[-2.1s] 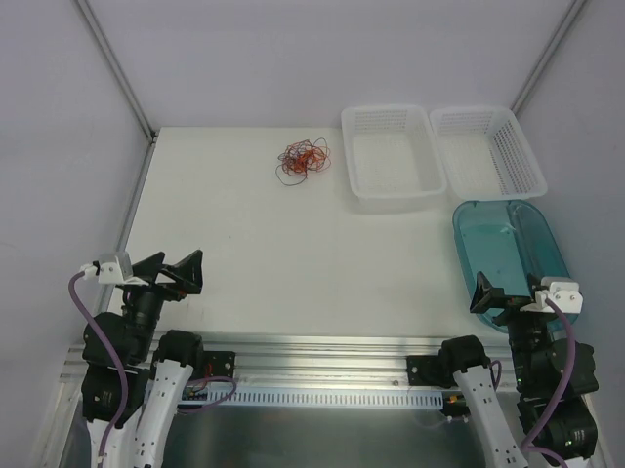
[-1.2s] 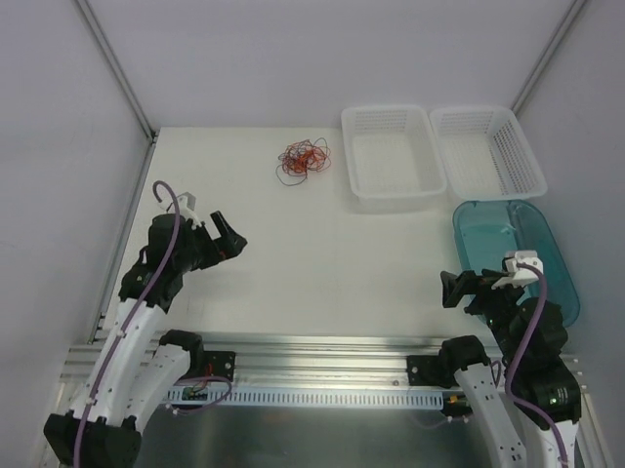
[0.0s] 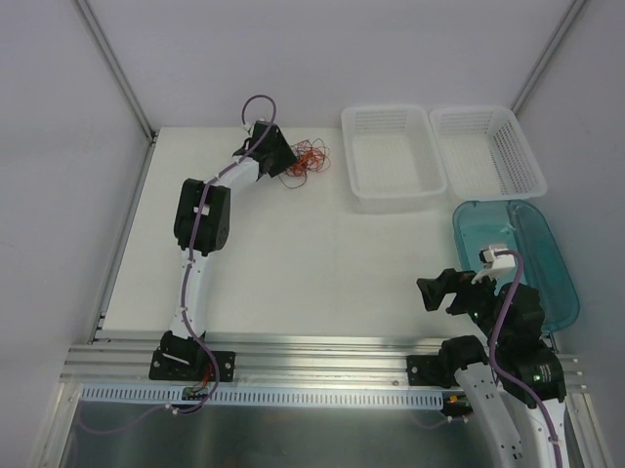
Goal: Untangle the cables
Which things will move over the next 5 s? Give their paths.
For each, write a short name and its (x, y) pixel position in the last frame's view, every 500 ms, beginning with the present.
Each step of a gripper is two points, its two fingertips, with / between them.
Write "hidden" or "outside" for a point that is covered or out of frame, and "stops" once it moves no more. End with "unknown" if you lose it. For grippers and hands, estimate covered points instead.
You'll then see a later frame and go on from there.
tangle of orange and black cables: (305, 161) (301, 183) (315, 248) (312, 284) (313, 294) (316, 284) (330, 288) (340, 291) (341, 291) (341, 292) (351, 291)
thin dark purple cable: (303, 163) (301, 182) (314, 245) (312, 284) (312, 292) (313, 283) (322, 288) (327, 291) (328, 291) (327, 291) (321, 287)
robot's left gripper: (286, 169)/(297, 161) (287, 196)/(288, 195) (299, 254)/(300, 254) (295, 285)/(296, 285) (293, 294)/(294, 294) (281, 284)/(282, 284) (273, 272)/(278, 272) (262, 281)/(288, 285) (287, 290)/(307, 289) (306, 294)/(307, 294) (294, 281)/(295, 281)
robot's right gripper: (420, 280)/(453, 276) (410, 282)/(441, 277) (380, 279)/(406, 277) (337, 285)/(365, 280) (321, 292)/(330, 291) (351, 271)/(351, 271) (367, 273)/(367, 273) (353, 277)/(379, 273) (349, 278)/(376, 270) (339, 283)/(370, 273) (355, 285)/(355, 285)

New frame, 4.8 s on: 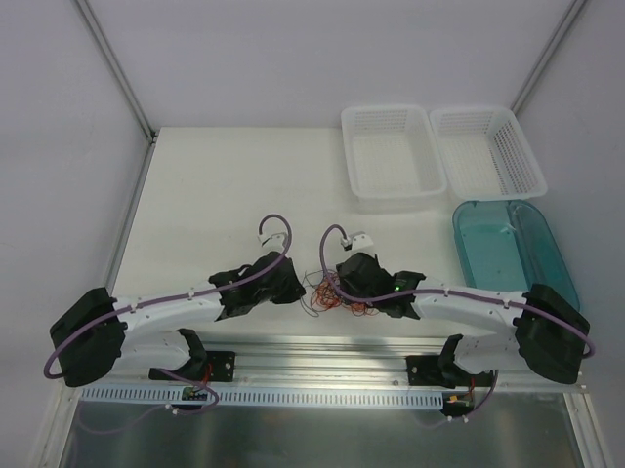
tangle of orange and black cables: (341, 293) (372, 287) (385, 288) (390, 290) (392, 291) (393, 292) (374, 290) stops
thin dark purple cable: (325, 292) (311, 276) (312, 280) (314, 277) (314, 277) (314, 262) (323, 237) (319, 220) (306, 206) (295, 211) (293, 209)
robot's left gripper: (304, 290)/(305, 290) (240, 262)/(241, 262) (229, 269)/(230, 269) (234, 254)/(235, 254) (234, 259)/(235, 259) (233, 260)/(234, 260) (233, 261)/(234, 260) (233, 257)/(234, 257) (232, 250)/(233, 250) (230, 255)/(231, 255) (227, 254)/(228, 254)
robot's right gripper: (345, 289)/(362, 283) (380, 278)/(380, 278) (386, 275)/(399, 274) (353, 274)/(376, 262) (354, 288)/(367, 270) (357, 260)/(357, 260) (382, 208)/(382, 208) (364, 163)/(364, 163) (339, 130)/(339, 130) (291, 215)/(291, 215) (304, 119)/(304, 119)

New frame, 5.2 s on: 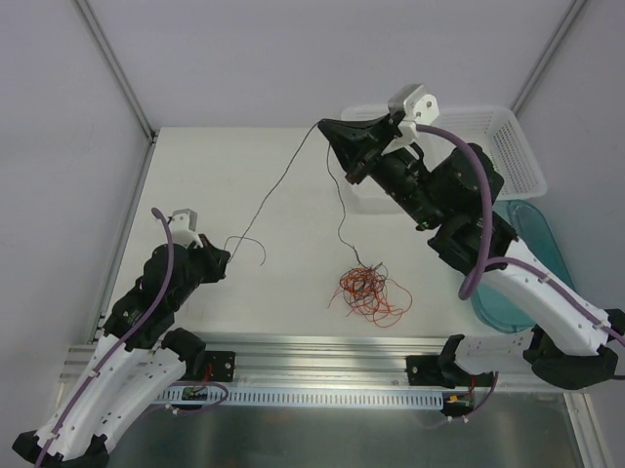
thin dark purple cable: (302, 202) (285, 194) (278, 248) (269, 266) (263, 272) (254, 272) (254, 273) (254, 273) (252, 274) (256, 273) (335, 235)
robot's left gripper: (227, 252)/(228, 252) (225, 253)/(226, 253) (226, 254)/(227, 254) (237, 269)/(247, 267) (207, 253)/(241, 245) (157, 255)/(195, 241) (153, 258)/(192, 244) stops
robot's right gripper: (320, 121)/(320, 121) (270, 106)/(270, 106) (283, 216)/(283, 216) (279, 244)/(279, 244) (276, 263)/(278, 262) (244, 271)/(268, 259) (237, 273)/(262, 261) (246, 276)/(271, 266) (257, 272)/(261, 271) (264, 273)/(264, 273) (314, 189)/(314, 189)

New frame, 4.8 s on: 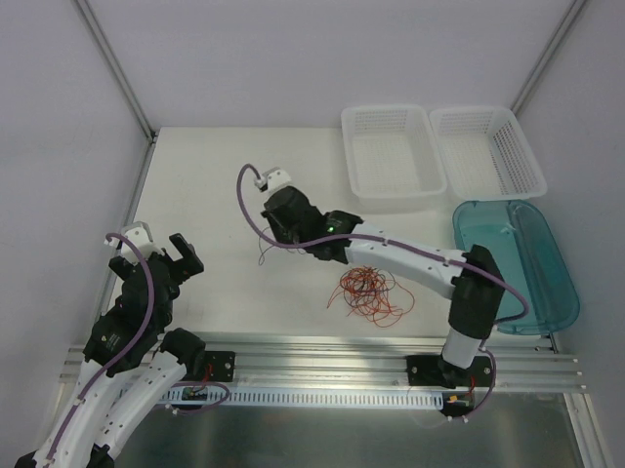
thin dark purple cable: (281, 242) (401, 226) (497, 222) (492, 272) (493, 271) (493, 268) (493, 264) stops
robot's left gripper: (150, 259)/(190, 245) (151, 259)/(190, 245) (152, 258)/(192, 245) (156, 258)/(195, 246) (158, 258)/(198, 246) (159, 258)/(198, 246) (163, 257)/(203, 248) stops
robot's right gripper: (278, 226)/(278, 226) (408, 160)/(408, 160) (531, 189)/(531, 189) (535, 242)/(535, 242) (567, 225)/(567, 226) (512, 235)/(531, 259) (464, 258)/(480, 272) (465, 260)/(477, 271) (470, 263)/(477, 269) (472, 261)/(476, 265) (477, 263)/(481, 267)

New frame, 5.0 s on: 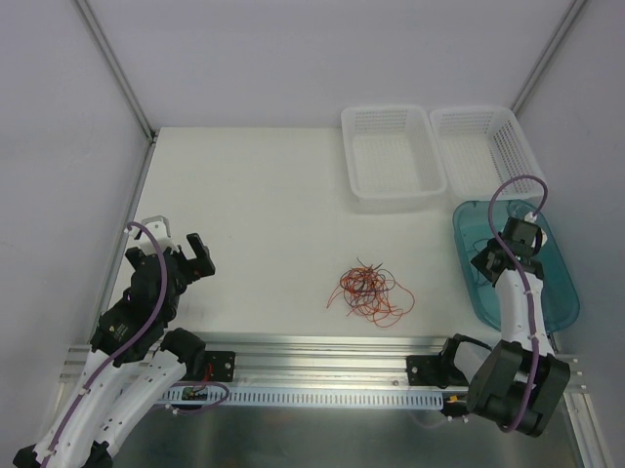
tangle of orange and black cables: (371, 292) (371, 292) (355, 292) (303, 282) (286, 279) (282, 278) (279, 278) (273, 273) (268, 268) stops
robot's left gripper: (166, 256)/(206, 247) (175, 255)/(214, 249) (189, 254)/(227, 253) (209, 258)/(245, 261) (235, 270)/(267, 272) (255, 266)/(289, 271) (265, 282)/(276, 282) (255, 279)/(256, 279) (231, 274)/(232, 273) (225, 268)/(226, 268) (240, 262)/(241, 262)
robot's right gripper: (477, 262)/(481, 266) (431, 234)/(455, 241) (367, 286)/(375, 284) (295, 268)/(299, 266) (313, 281)/(334, 273) (320, 297)/(343, 295) (306, 290)/(318, 289) (364, 275)/(364, 275) (463, 245)/(463, 245) (427, 239)/(436, 239) (342, 277)/(363, 265)

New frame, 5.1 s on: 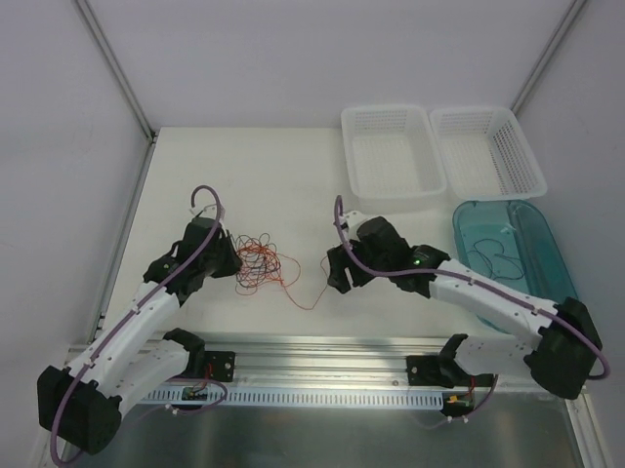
tangle of orange and black cables: (268, 265) (269, 266) (273, 265) (278, 264) (282, 262) (293, 277) (296, 280) (296, 280) (297, 277) (311, 270) (300, 278)
robot's left gripper: (240, 262)/(241, 261) (239, 263)/(240, 263) (236, 263)/(238, 263) (231, 261)/(232, 261) (232, 261)/(237, 260) (230, 271)/(260, 267) (261, 281)/(290, 280) (270, 279)/(286, 277) (266, 275)/(267, 275) (255, 272)/(256, 271) (239, 269)/(241, 268)
robot's right gripper: (330, 281)/(349, 268) (279, 296)/(293, 285) (287, 291)/(287, 291) (364, 251)/(364, 251) (386, 247)/(386, 247) (349, 291)/(365, 283) (327, 279)/(343, 268) (312, 283)/(321, 278) (348, 259)/(348, 259) (418, 238)/(418, 238) (391, 270)/(404, 267)

